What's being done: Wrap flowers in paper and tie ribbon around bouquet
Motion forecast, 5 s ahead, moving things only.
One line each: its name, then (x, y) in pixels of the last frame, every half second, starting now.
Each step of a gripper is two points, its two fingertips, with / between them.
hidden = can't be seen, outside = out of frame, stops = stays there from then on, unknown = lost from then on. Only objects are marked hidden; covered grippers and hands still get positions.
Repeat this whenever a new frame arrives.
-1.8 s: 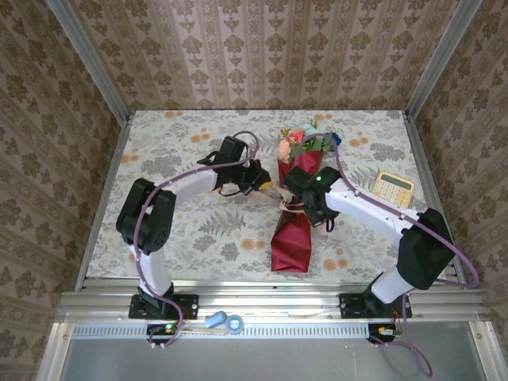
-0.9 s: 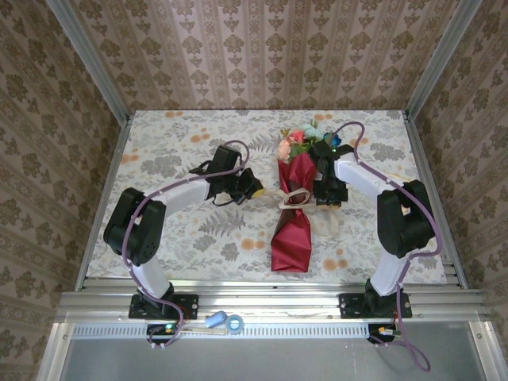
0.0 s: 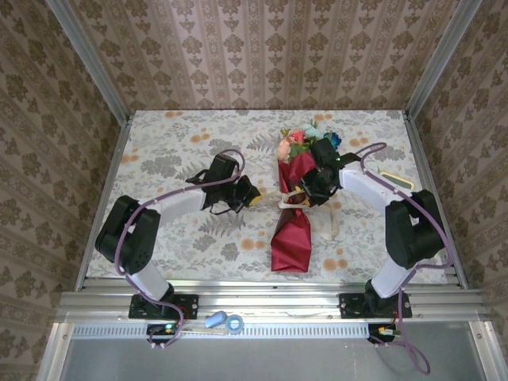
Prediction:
robot's left gripper: (260, 197)/(260, 197) (259, 199)/(259, 199) (258, 198)/(258, 198) (255, 205)/(261, 195) (278, 203)/(286, 189) (280, 205)/(288, 191) (279, 208)/(287, 192) (285, 203)/(292, 188) (289, 206)/(295, 192) (291, 203)/(294, 196) (288, 205)/(292, 196)
robot's right gripper: (300, 191)/(306, 200) (298, 187)/(302, 196) (300, 192)/(300, 193) (301, 196)/(301, 196) (300, 198)/(300, 198) (300, 200)/(300, 200) (299, 199)/(299, 199) (298, 198)/(298, 198) (299, 201)/(299, 201) stops

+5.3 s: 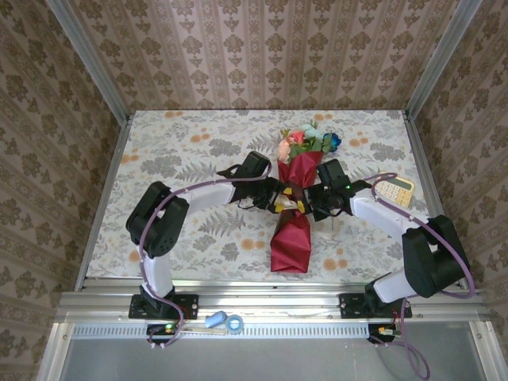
robot's left gripper: (283, 206)/(289, 194) (281, 207)/(289, 193) (282, 211)/(290, 197) (287, 206)/(291, 198) (290, 204)/(294, 197) (292, 205)/(295, 198) (293, 201)/(293, 201) (293, 200)/(294, 200) (294, 197)/(294, 196) stops
robot's right gripper: (300, 207)/(300, 207) (300, 207)/(300, 207) (300, 207)/(300, 207) (299, 205)/(299, 206) (299, 205)/(299, 205) (299, 207)/(299, 207) (300, 208)/(300, 208) (301, 210)/(301, 211) (301, 210)/(301, 210) (301, 209)/(301, 209) (308, 195)/(309, 201)

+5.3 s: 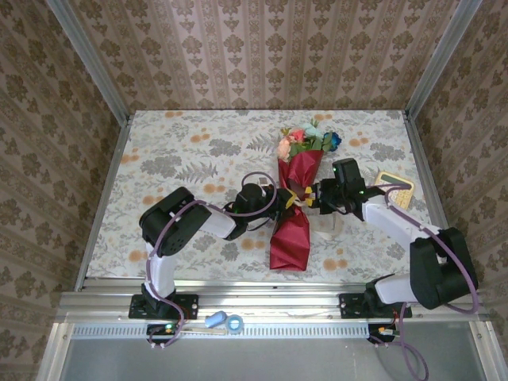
robot's left gripper: (294, 195)/(295, 194) (294, 195)/(294, 194) (294, 195)/(294, 195) (295, 196)/(295, 195) (293, 199)/(294, 195) (285, 201)/(288, 189) (267, 210)/(273, 192) (276, 212)/(279, 192) (275, 207)/(277, 189) (278, 200)/(278, 200) (273, 207)/(273, 206)
robot's right gripper: (307, 192)/(307, 198) (303, 194)/(303, 202) (300, 193)/(300, 203) (300, 197)/(299, 204) (302, 197)/(302, 198) (303, 196)/(303, 196) (303, 196)/(303, 196) (303, 195)/(303, 196) (303, 194)/(303, 194) (303, 192)/(303, 193) (309, 183)/(309, 183)

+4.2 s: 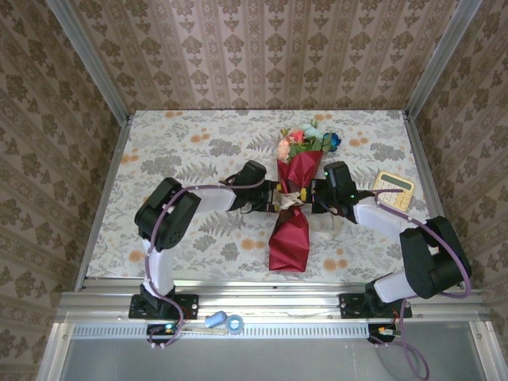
robot's left gripper: (278, 204)/(279, 190) (278, 200)/(278, 200) (272, 208)/(272, 207) (265, 210)/(265, 210) (260, 214)/(260, 214) (263, 206)/(263, 206) (260, 210)/(260, 209) stops
robot's right gripper: (303, 193)/(303, 193) (303, 191)/(303, 191) (311, 181)/(311, 182) (317, 187)/(317, 188) (329, 191)/(329, 192) (336, 196)/(336, 196) (338, 198)/(338, 198) (338, 198)/(338, 198) (339, 194)/(339, 195) (342, 193)/(342, 193) (345, 190)/(345, 191)

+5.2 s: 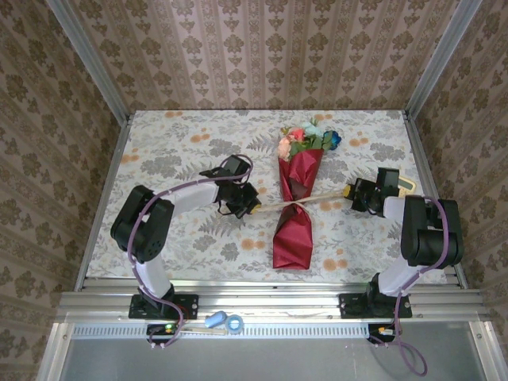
beige ribbon: (297, 202) (297, 202) (297, 202) (296, 202) (293, 202) (293, 202) (291, 203) (291, 203) (287, 205) stops
robot's left gripper: (256, 208)/(257, 207) (259, 204)/(259, 204) (266, 202)/(266, 201) (266, 202)/(266, 202) (267, 202)/(267, 201) (267, 202)/(268, 201) (264, 203)/(264, 203) (261, 203)/(262, 203) (252, 205)/(252, 205) (249, 208)/(256, 200) (228, 192)/(246, 170)
robot's right gripper: (347, 190)/(347, 190) (348, 189)/(348, 189) (347, 175)/(347, 191) (323, 196)/(326, 213) (318, 188)/(320, 200) (317, 189)/(319, 204) (315, 197)/(315, 197) (320, 198)/(320, 198) (328, 198)/(328, 199) (328, 192)/(330, 205) (344, 159)/(357, 185)

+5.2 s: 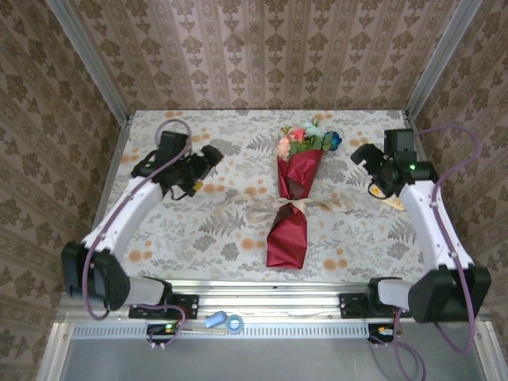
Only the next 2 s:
robot's left gripper: (203, 182)/(220, 160) (140, 211)/(168, 198) (136, 209)/(165, 201) (138, 195)/(165, 187) (149, 179)/(176, 177)
robot's right gripper: (359, 158)/(380, 180) (369, 199)/(398, 211) (353, 193)/(381, 198) (341, 178)/(368, 179) (337, 175)/(364, 175)

